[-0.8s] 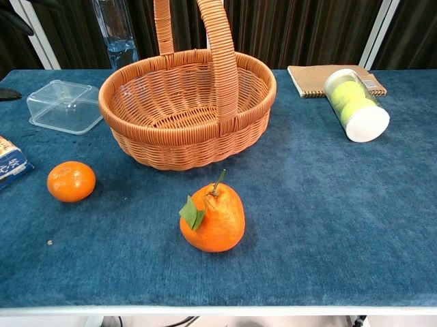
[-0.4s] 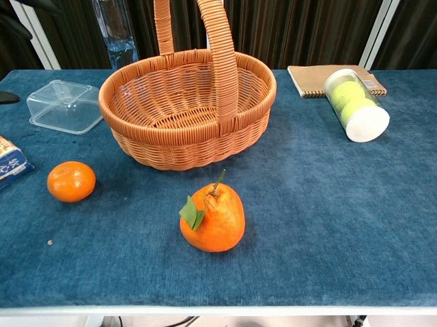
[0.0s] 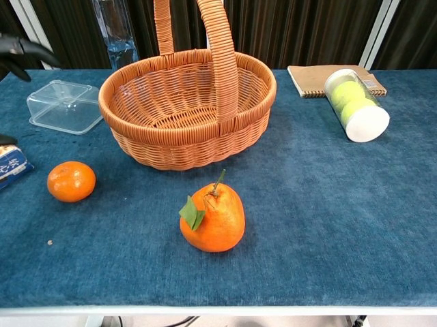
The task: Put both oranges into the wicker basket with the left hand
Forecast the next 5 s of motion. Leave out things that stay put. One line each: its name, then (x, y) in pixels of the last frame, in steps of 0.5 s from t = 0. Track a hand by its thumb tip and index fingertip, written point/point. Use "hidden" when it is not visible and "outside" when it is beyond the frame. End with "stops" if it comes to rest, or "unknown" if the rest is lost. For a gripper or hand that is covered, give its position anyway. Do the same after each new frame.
small smooth orange: (71, 182) (71, 182) (71, 182) (63, 171) (42, 73) (121, 87) (167, 97) (187, 120) (206, 114) (215, 109) (209, 109)
left robot hand: (17, 142)/(61, 66) (40, 181)/(83, 124) (59, 206)/(96, 171) (60, 190)/(89, 159) (41, 95)/(72, 59) (120, 105)/(146, 77) (161, 112)/(193, 83) (130, 108)/(167, 68) (73, 185)/(116, 143) (63, 235)/(112, 181) (117, 243)/(172, 171)

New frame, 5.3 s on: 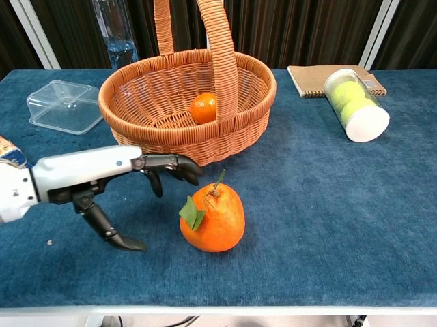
large orange with leaves: (212, 217) (214, 219) (214, 223) (181, 197) (114, 113) (117, 50) (175, 55) (203, 65) (216, 78) (223, 102) (229, 120)
left robot hand: (147, 247)/(203, 174) (187, 255)/(243, 189) (203, 252)/(250, 199) (173, 223)/(212, 176) (109, 137)/(143, 91) (118, 65)/(141, 30) (180, 66)/(195, 31) (209, 75)/(218, 35) (218, 87)/(226, 52) (216, 98)/(227, 59) (174, 81)/(193, 32)

